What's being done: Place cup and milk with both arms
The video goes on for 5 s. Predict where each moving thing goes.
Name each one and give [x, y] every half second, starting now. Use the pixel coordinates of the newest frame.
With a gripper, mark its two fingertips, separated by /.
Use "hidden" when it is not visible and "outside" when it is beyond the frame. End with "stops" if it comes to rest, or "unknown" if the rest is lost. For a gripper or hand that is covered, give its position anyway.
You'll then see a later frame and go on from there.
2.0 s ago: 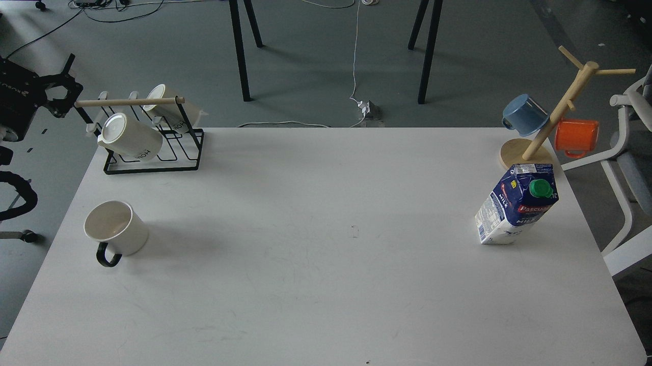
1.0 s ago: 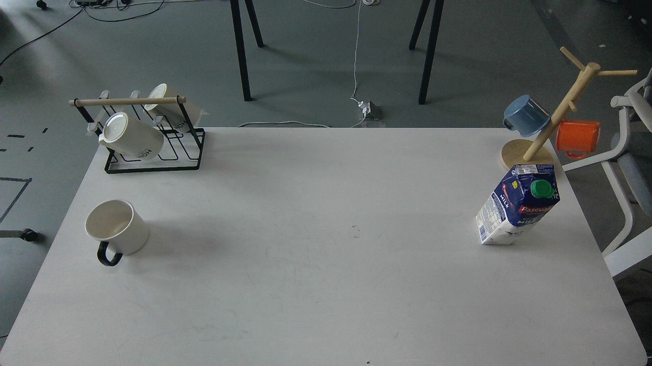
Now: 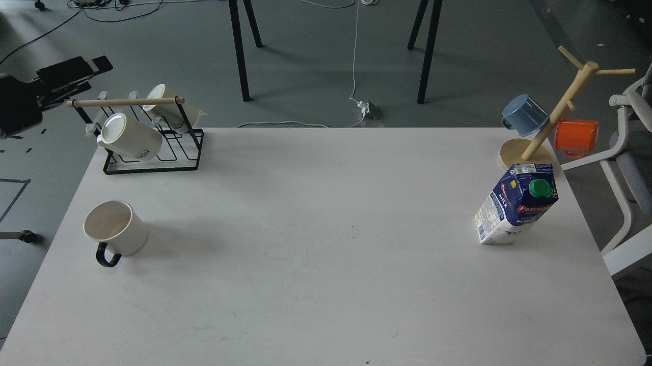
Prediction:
white mug with black handle: [117, 231] [117, 231] [117, 231] [117, 231] [117, 231] [117, 231] [117, 231] [117, 231] [118, 231] [129, 228] [174, 201]
robot's left gripper: [114, 109]/[80, 114] [115, 166]/[79, 165] [110, 211]/[74, 194] [92, 240]/[56, 220] [94, 243]/[58, 225] [103, 252]/[68, 235] [103, 249]/[72, 233] [105, 252]/[79, 238] [109, 249]/[91, 239] [107, 242]/[106, 241] [141, 221]/[141, 221]

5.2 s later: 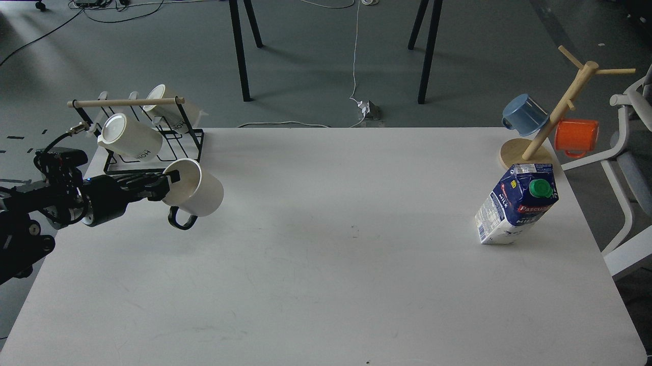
white mug with black handle: [193, 190] [271, 214] [304, 234] [308, 241] [314, 240] stops
robot's left gripper: [171, 204]/[171, 204] [272, 234]/[271, 233] [282, 250]/[276, 246] [285, 261]/[266, 247] [291, 203]/[271, 203] [213, 86]/[220, 119] [215, 109]/[222, 141] [215, 119]/[221, 151] [213, 128]/[219, 159] [212, 137]/[217, 168] [211, 138]/[217, 169]
robot's right gripper: outside outside outside outside outside [634, 233]/[583, 248] [562, 242]/[517, 256] [550, 235]/[505, 246] [552, 227]/[508, 238] [555, 230]/[511, 240] [543, 225]/[499, 235]

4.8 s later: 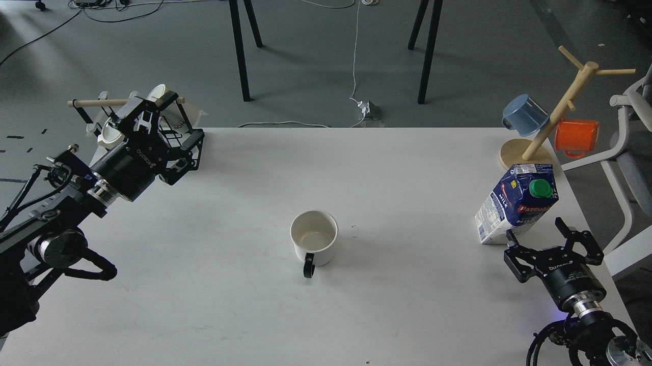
blue and white milk carton with green cap: [517, 204] [517, 204] [518, 203] [519, 202] [497, 197] [486, 196] [476, 195] [431, 206] [393, 216] [391, 222] [392, 224]
robot's left gripper: [214, 138]/[219, 169] [207, 147]/[213, 178] [206, 151]/[212, 183] [205, 155]/[210, 187] [203, 157]/[208, 189] [202, 160]/[207, 192] [202, 161]/[207, 193] [200, 162]/[205, 194] [201, 166]/[205, 198] stops
robot's right gripper: [549, 227]/[505, 236] [538, 217]/[494, 227] [533, 215]/[491, 223] [529, 213]/[495, 219] [508, 204]/[476, 210] [494, 202]/[470, 207] [488, 194]/[465, 199] [412, 209]/[390, 216] [402, 220]/[379, 229] [404, 225]/[372, 238] [410, 237]/[370, 253]

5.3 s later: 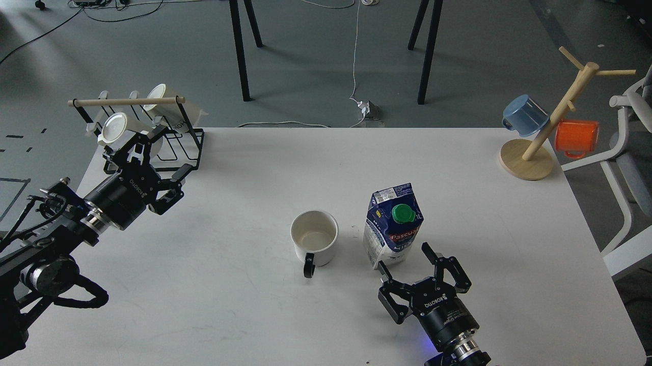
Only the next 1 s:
robot's left gripper: [202, 168]/[207, 200] [204, 169]/[209, 201] [190, 184]/[196, 216]
robot's right gripper: [416, 251]/[376, 267] [502, 270]/[458, 286] [623, 164]/[565, 186]

